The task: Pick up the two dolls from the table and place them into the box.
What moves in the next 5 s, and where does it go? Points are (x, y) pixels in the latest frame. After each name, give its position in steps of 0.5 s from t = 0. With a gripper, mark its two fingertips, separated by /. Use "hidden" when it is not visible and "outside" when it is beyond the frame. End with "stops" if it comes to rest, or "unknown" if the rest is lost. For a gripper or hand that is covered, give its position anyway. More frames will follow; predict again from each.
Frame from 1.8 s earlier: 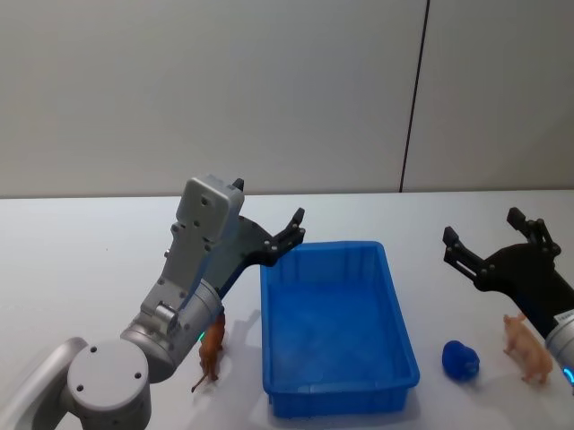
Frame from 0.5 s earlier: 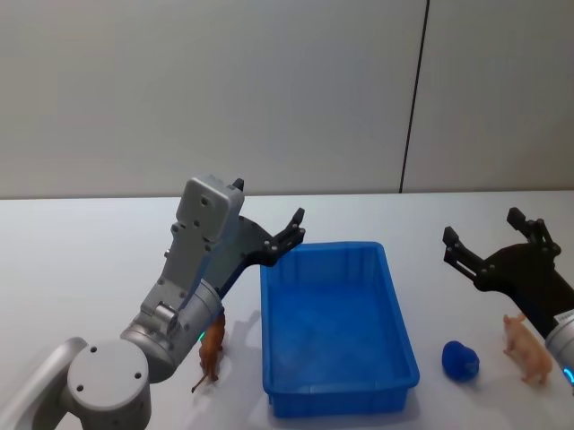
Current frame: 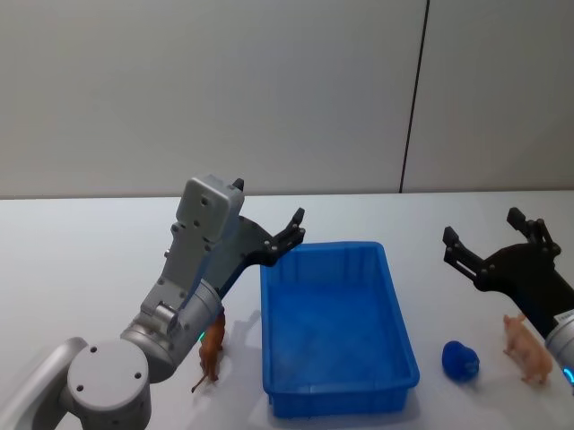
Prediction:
robot's left gripper: (241, 181)/(298, 210) (241, 181)/(298, 210) (240, 187)/(296, 217) (222, 220)/(276, 247) (203, 266)/(256, 291) (178, 312)/(231, 333) (185, 326)/(238, 345) (183, 330)/(236, 349) (185, 329)/(237, 347) (193, 326)/(244, 344) (184, 343)/(235, 362)

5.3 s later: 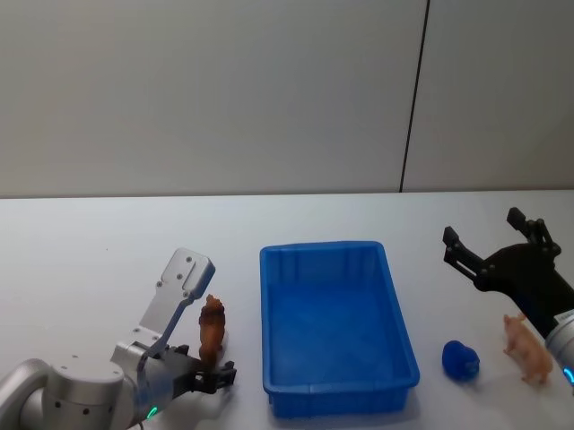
brown toy lion: (212, 339) (207, 337) (211, 332) (211, 294) (235, 266) (259, 238) (301, 248) (343, 323) (359, 368) stops
robot's left gripper: (186, 348)/(228, 364) (195, 355)/(214, 362) (197, 353)/(212, 359) (197, 317)/(212, 324) (208, 273)/(224, 280) (242, 254)/(256, 264) (285, 267)/(296, 279) (320, 286)/(336, 310) (322, 279)/(347, 320) (298, 245)/(329, 286) (253, 220)/(294, 257)

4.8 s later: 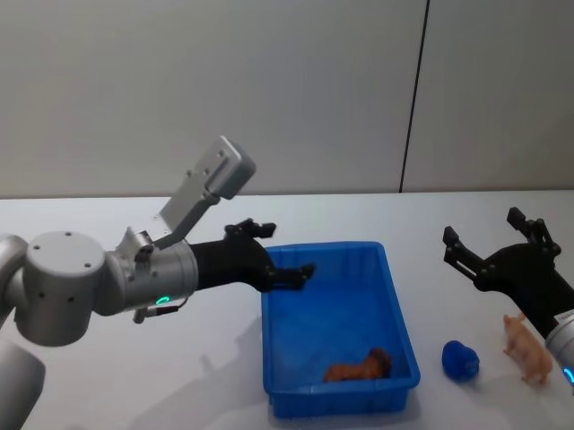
robot's left gripper: (272, 226)/(309, 265) (223, 217)/(268, 249) (168, 223)/(221, 246) (135, 231)/(193, 248) (125, 235)/(184, 250) stops
robot's right gripper: (449, 236)/(509, 217) (449, 236)/(509, 217) (482, 237)/(545, 220) (554, 268)/outside outside (554, 342)/outside (528, 354)/outside (510, 357)/(568, 344) (492, 358)/(548, 344) (491, 356)/(536, 344) (498, 353)/(525, 346)

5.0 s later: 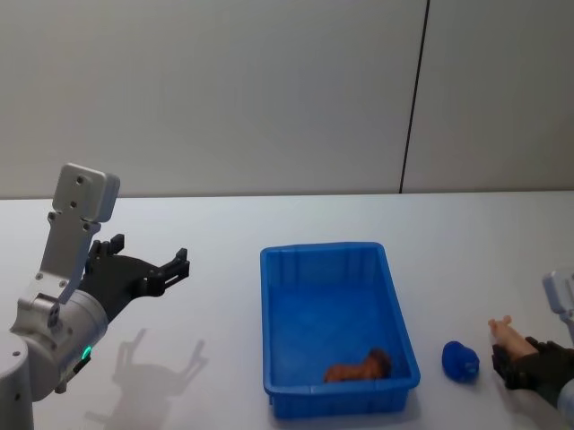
pink toy pig: (517, 347) (511, 329) (484, 279) (439, 225) (372, 199) (330, 213) (326, 238) (330, 258) (337, 284) (345, 310) (348, 321)
robot's right gripper: (498, 353)/(525, 346) (495, 342)/(522, 335) (474, 290)/(501, 281) (420, 230)/(447, 217) (349, 205)/(374, 191) (310, 225)/(333, 212) (314, 252)/(337, 239) (307, 263)/(340, 243) (303, 268)/(348, 240) (358, 243)/(407, 218) (418, 272)/(471, 250)

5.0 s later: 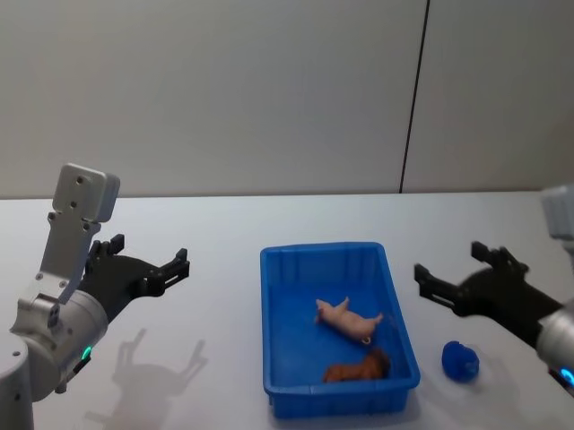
small round blue toy: (460, 361) (460, 361) (460, 361) (460, 361) (460, 361) (460, 361) (459, 361) (456, 359) (461, 342) (465, 325) (450, 257)
robot's right gripper: (418, 272)/(471, 250) (460, 327)/(516, 306) (483, 386)/(540, 369) (481, 402)/(536, 383) (460, 388)/(511, 368) (443, 382)/(492, 362) (428, 374)/(476, 354) (426, 366)/(460, 351) (432, 361)/(455, 351) (446, 326)/(466, 318) (436, 257)/(452, 249)

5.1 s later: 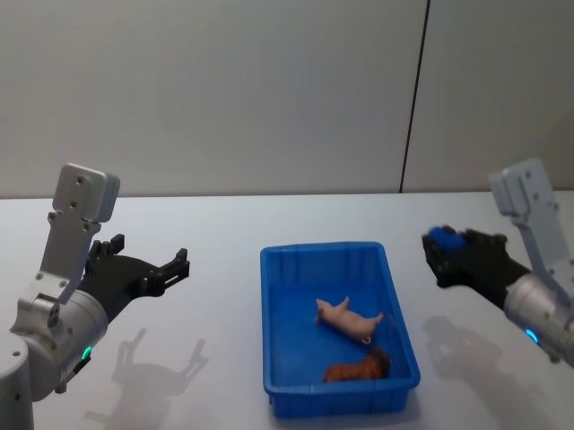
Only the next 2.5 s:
small round blue toy: (447, 244) (420, 274) (393, 304) (375, 339) (370, 370) (370, 372)
robot's right gripper: (426, 240)/(441, 233) (387, 228)/(397, 222) (363, 271)/(371, 266) (345, 298)/(368, 283) (337, 287)/(377, 261) (360, 239)/(403, 218)

